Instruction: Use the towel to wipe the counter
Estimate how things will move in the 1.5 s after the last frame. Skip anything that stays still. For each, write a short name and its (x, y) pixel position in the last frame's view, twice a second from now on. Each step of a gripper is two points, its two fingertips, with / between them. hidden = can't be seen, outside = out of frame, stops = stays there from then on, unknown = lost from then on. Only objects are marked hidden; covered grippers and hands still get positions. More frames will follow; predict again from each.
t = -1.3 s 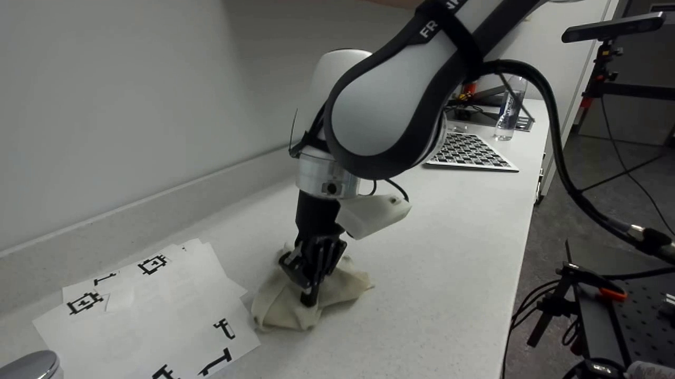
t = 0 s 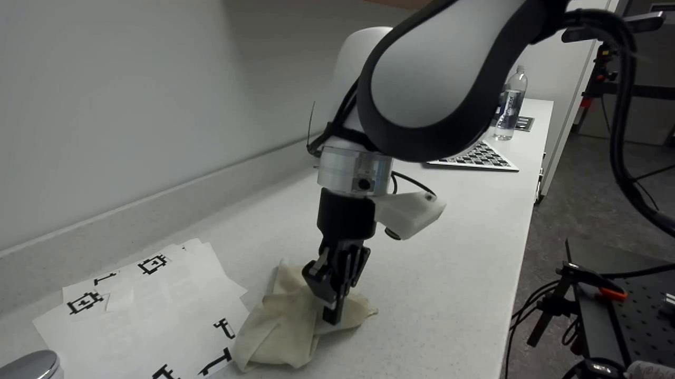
gripper: (331, 321)/(331, 321) (345, 268)/(345, 268) (381, 214)/(373, 224) (410, 165)/(397, 187)

